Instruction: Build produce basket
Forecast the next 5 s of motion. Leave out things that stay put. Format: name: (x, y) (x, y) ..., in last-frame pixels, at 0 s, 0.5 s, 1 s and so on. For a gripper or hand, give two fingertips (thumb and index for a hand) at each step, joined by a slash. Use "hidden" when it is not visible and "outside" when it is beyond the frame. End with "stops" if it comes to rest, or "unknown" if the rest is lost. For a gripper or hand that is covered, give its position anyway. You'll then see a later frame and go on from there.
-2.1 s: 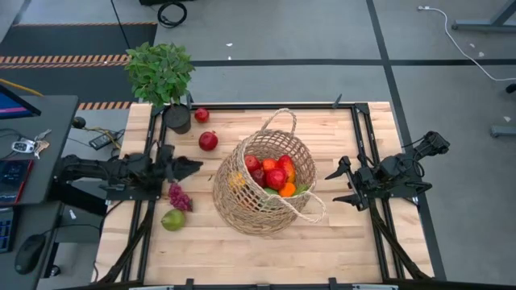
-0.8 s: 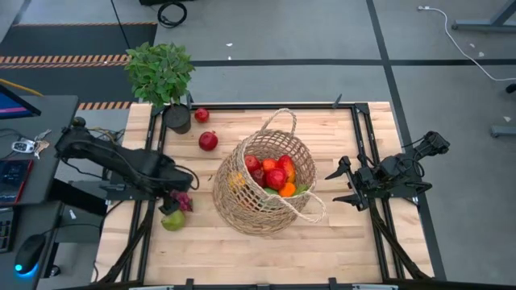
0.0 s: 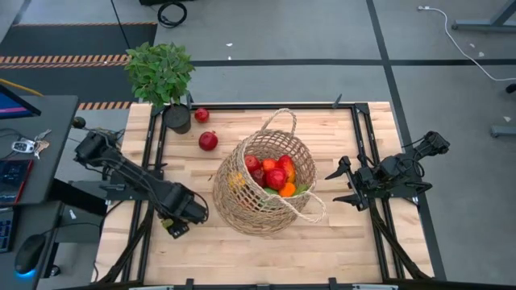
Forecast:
green pear: (173, 220) hidden hidden hidden hidden (231, 182) (245, 153) (266, 135) (281, 139) (286, 141) (285, 131)
robot's left gripper: (159, 211)/(169, 227) (163, 218)/(169, 230) (165, 221)/(169, 229) (171, 222)/(174, 230) (201, 216)/(202, 226) (222, 182)/(225, 192) (236, 151)/(239, 161) (256, 128)/(258, 141) (273, 126)/(271, 136) (278, 130)/(274, 139) (274, 128)/(278, 138)

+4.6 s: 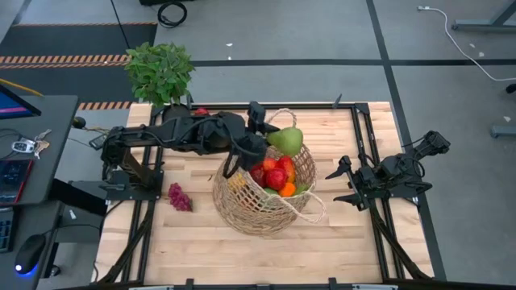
green pear: (286, 141) (284, 128) (292, 133) (302, 142) (307, 146) (313, 154) (301, 155) (284, 155) (280, 161) (280, 167) hidden
robot's left gripper: (277, 129)/(275, 139) (273, 129)/(279, 138) (279, 157)/(284, 159) (295, 157)/(294, 155) (294, 158)/(291, 158) (302, 166)/(305, 167) (303, 173)/(310, 174) (268, 160)/(275, 165) (265, 170)/(271, 176) (257, 167)/(264, 177) (259, 162)/(266, 178)

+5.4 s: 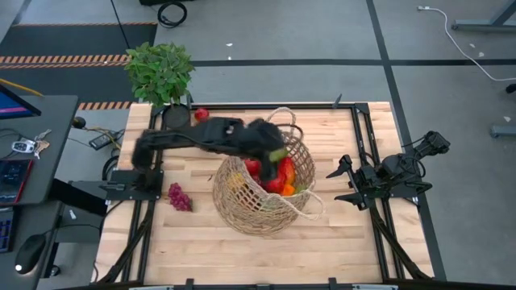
large red pomegranate: hidden (208, 141) (208, 141) (208, 141) (208, 141) (208, 141) (208, 141) (209, 142) (211, 145) (214, 148) (217, 149)
robot's left gripper: (274, 141)/(280, 161) (242, 102)/(251, 119) (227, 118)/(236, 128) (217, 129)/(226, 136) (212, 130)/(220, 134) (203, 134)/(212, 137) (199, 133)/(215, 138) (202, 136)/(217, 142) (205, 140)/(219, 146) (205, 143)/(217, 147) (206, 145)/(219, 150)

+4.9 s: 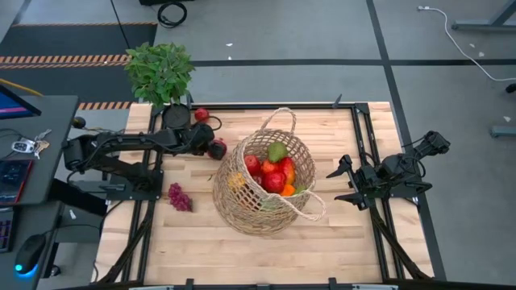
large red pomegranate: (217, 149) (217, 149) (215, 149) (215, 151) (215, 152) (216, 155) (217, 158) (212, 140) (208, 122) (220, 132) (245, 143)
robot's left gripper: (207, 146)/(219, 150) (207, 144)/(221, 150) (210, 134)/(224, 143) (211, 142)/(224, 151) (210, 148)/(221, 156) (201, 153)/(213, 160) (212, 151)/(222, 153) (217, 129)/(217, 127) (212, 113)/(202, 113) (221, 118)/(212, 123) (250, 126)/(245, 149)

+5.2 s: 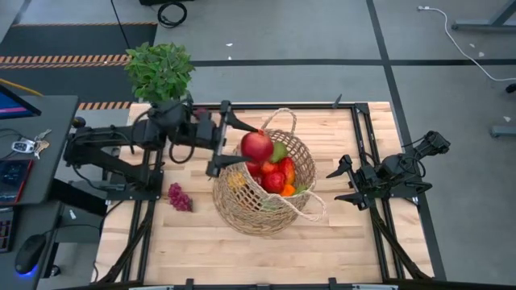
large red pomegranate: (256, 147) (274, 160) (281, 161) (285, 152) (291, 142) (292, 154) (285, 154) (270, 164) (262, 167) (256, 168) (256, 168)
robot's left gripper: (258, 131)/(254, 157) (277, 156)/(271, 177) (282, 162)/(277, 173) (288, 149)/(284, 172) (288, 127)/(293, 146) (295, 142)/(297, 164) (291, 146)/(283, 162) (274, 156)/(271, 174) (276, 142)/(282, 165) (259, 88)/(276, 104) (241, 100)/(257, 110)

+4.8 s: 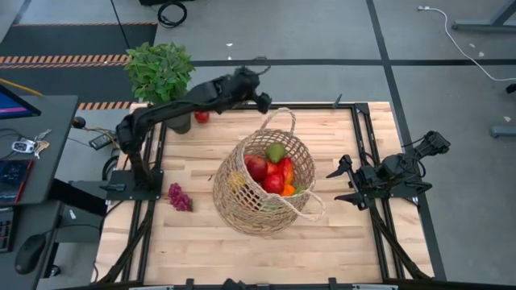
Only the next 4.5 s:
human hand: outside outside (228, 288)/(183, 270) (228, 287)/(185, 267) (228, 285)/(189, 263) (227, 284)/(190, 261) (227, 284)/(191, 261) (229, 286)/(193, 265) (236, 287)/(201, 269) (247, 288)/(215, 273)
robot's left gripper: (248, 87)/(265, 97) (223, 108)/(234, 122) (210, 108)/(210, 125) (201, 106)/(195, 123) (201, 107)/(193, 122) (200, 109)/(191, 124) (201, 111)/(193, 125) (201, 113)/(194, 124) (210, 111)/(204, 122) (237, 76)/(236, 90)

